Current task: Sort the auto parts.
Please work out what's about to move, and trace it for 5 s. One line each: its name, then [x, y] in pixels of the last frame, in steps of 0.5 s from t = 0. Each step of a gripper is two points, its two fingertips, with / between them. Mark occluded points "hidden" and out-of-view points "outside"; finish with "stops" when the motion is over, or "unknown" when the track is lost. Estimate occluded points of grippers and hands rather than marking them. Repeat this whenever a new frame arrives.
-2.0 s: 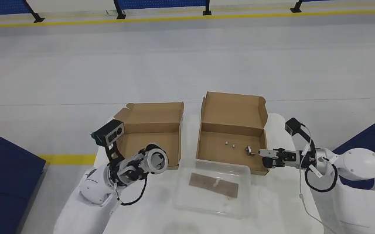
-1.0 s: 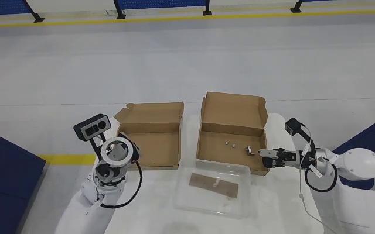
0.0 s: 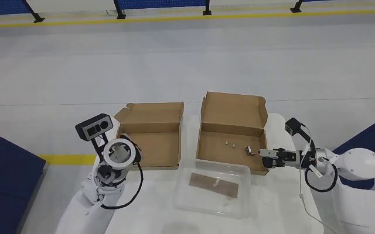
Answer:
white ring-shaped bearing: [120, 153] [151, 161] [134, 157] [145, 153] [154, 152] [160, 149] [160, 146] [154, 134] [152, 131] [148, 133] [149, 139]
robot's left gripper: [132, 145]/[131, 146] [160, 153]/[159, 154] [145, 149]/[143, 150] [155, 146]/[153, 147] [164, 145]/[163, 145] [165, 146]/[165, 146] [159, 146]/[160, 146] [154, 133]/[154, 133] [151, 134]/[151, 133] [148, 136]/[148, 135] [150, 142]/[150, 141]

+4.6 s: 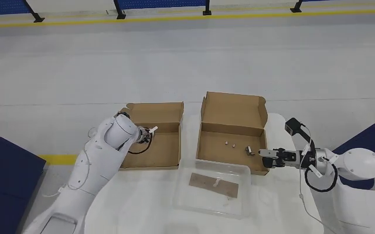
white ring-shaped bearing: [147, 134] [150, 140] [153, 146] [154, 149] stops
robot's left gripper: [147, 136]/[148, 136] [150, 142]/[150, 142] [154, 154]/[155, 154] [152, 151]/[153, 150] [152, 151]/[152, 150] [152, 151]/[152, 151] [151, 153]/[155, 149] [150, 151]/[158, 142] [145, 152]/[164, 130] [152, 145]/[166, 119] [155, 152]/[163, 122]

